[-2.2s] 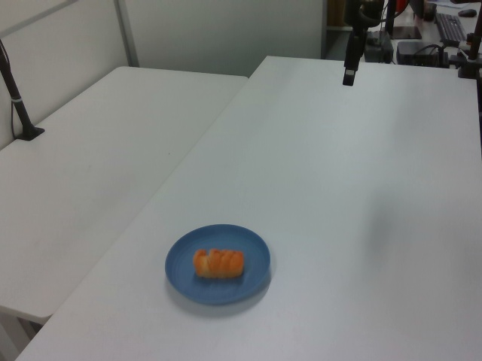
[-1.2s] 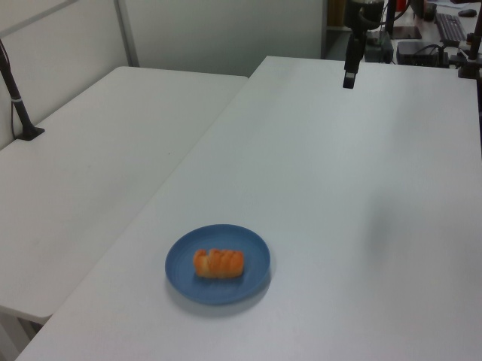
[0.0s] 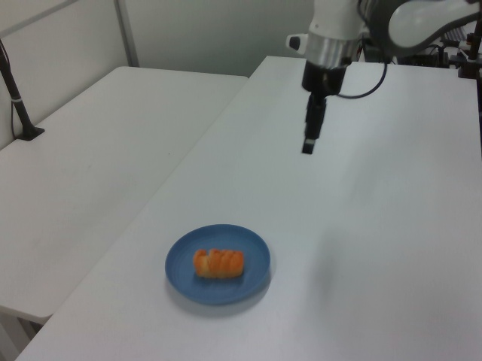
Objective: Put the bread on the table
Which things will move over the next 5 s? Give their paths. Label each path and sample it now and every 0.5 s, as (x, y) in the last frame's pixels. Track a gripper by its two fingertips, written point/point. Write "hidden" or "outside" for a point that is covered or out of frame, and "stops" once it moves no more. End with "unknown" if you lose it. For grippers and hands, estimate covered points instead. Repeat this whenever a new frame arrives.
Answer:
bread roll: (219, 264) (219, 264) (219, 264) (219, 264) (219, 264) (219, 264) (217, 260) (212, 250) (219, 206) (268, 184) (341, 205)
gripper: (309, 135)/(307, 153) (271, 163)/(265, 181) (248, 199)/(241, 223) (235, 225)/(226, 251) (230, 236)/(221, 262) (232, 243)/(222, 272) (229, 254)/(224, 271) (223, 243)/(217, 258) (226, 198)/(217, 209) (279, 171)/(269, 182) (354, 192)/(350, 208)

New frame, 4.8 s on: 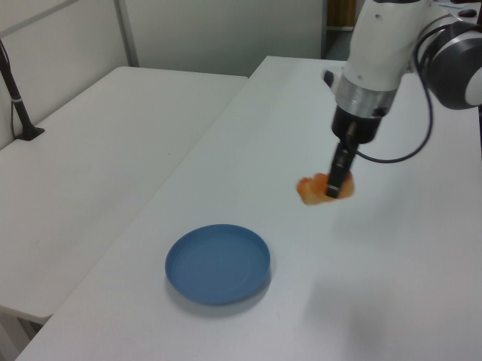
bread roll: (325, 189) (374, 239) (386, 281) (378, 297) (379, 305) stops
gripper: (334, 178)/(327, 192) (382, 225)/(382, 243) (394, 267)/(398, 286) (385, 286)/(388, 305) (387, 298)/(387, 322) (379, 271)/(374, 306) (367, 202)/(351, 230) (363, 121)/(347, 140) (379, 71)/(366, 86) (380, 56)/(370, 66) (372, 61)/(363, 71)

